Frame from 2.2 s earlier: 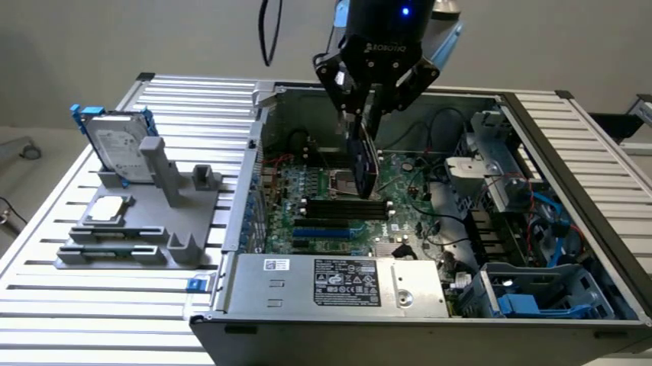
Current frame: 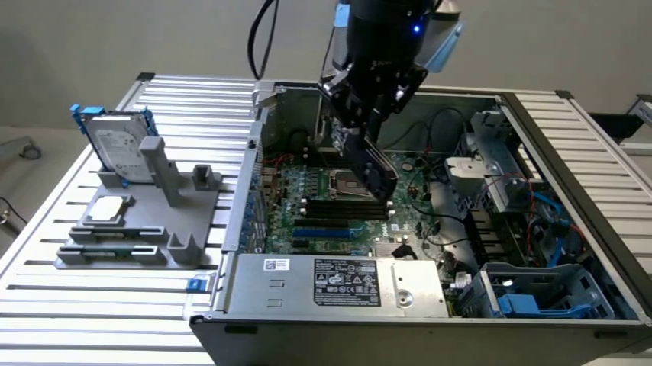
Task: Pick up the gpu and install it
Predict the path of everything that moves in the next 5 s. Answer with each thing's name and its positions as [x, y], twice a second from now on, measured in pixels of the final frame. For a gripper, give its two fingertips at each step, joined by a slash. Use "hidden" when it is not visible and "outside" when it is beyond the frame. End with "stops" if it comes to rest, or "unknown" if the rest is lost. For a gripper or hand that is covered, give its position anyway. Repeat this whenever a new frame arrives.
graphics card with black cooler: [361, 154] [359, 154] [358, 155] [357, 155] [355, 156] [354, 157] [353, 157] [352, 159] stops
gripper: [367, 141]/[357, 145] [367, 142]/[357, 146] [366, 142]/[357, 147] [365, 143]/[358, 149] [364, 144]/[357, 150] [363, 145]/[357, 152] [362, 146]/[357, 154] [360, 148]/[357, 156] [359, 149]/[356, 157] stops

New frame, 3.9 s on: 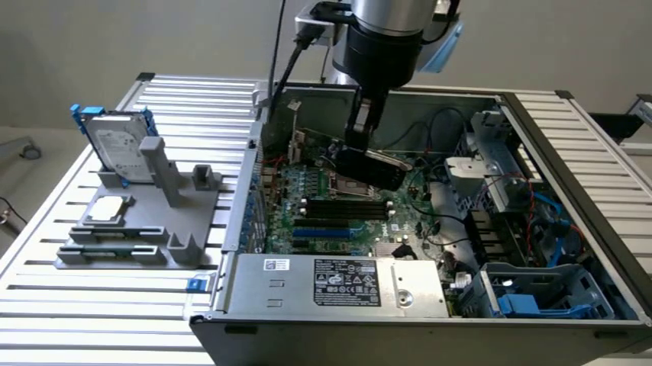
graphics card with black cooler: [351, 160] [351, 161] [351, 163] [351, 165] [349, 167] [347, 169] [344, 175] [341, 182] [338, 190] [334, 196] [331, 201]
gripper: [359, 149]/[356, 157] [358, 150]/[356, 159] [356, 152]/[356, 160] [356, 153]/[356, 162] [357, 155]/[358, 164] [353, 157]/[354, 166] [350, 162]/[351, 171] [348, 171]/[349, 180] [344, 178]/[345, 188] [341, 185]/[342, 194] [338, 189]/[339, 198]

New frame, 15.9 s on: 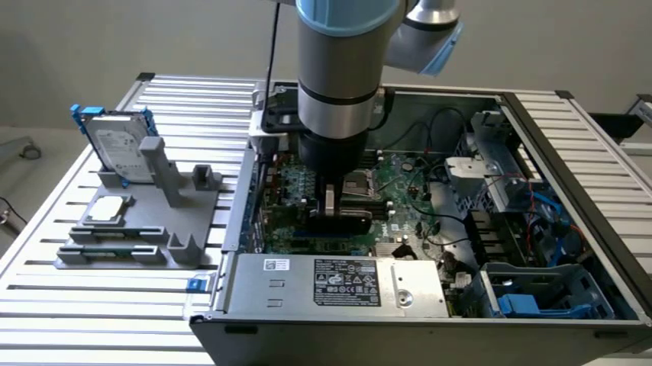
gripper: [326, 210]/[326, 220] [325, 211]/[326, 220] [325, 211]/[326, 221] [325, 211]/[325, 221] [324, 202]/[325, 223] [324, 195]/[325, 216] [324, 193]/[325, 215] [324, 193]/[325, 215] [324, 193]/[325, 215] [324, 198]/[324, 211] [323, 204]/[324, 205]

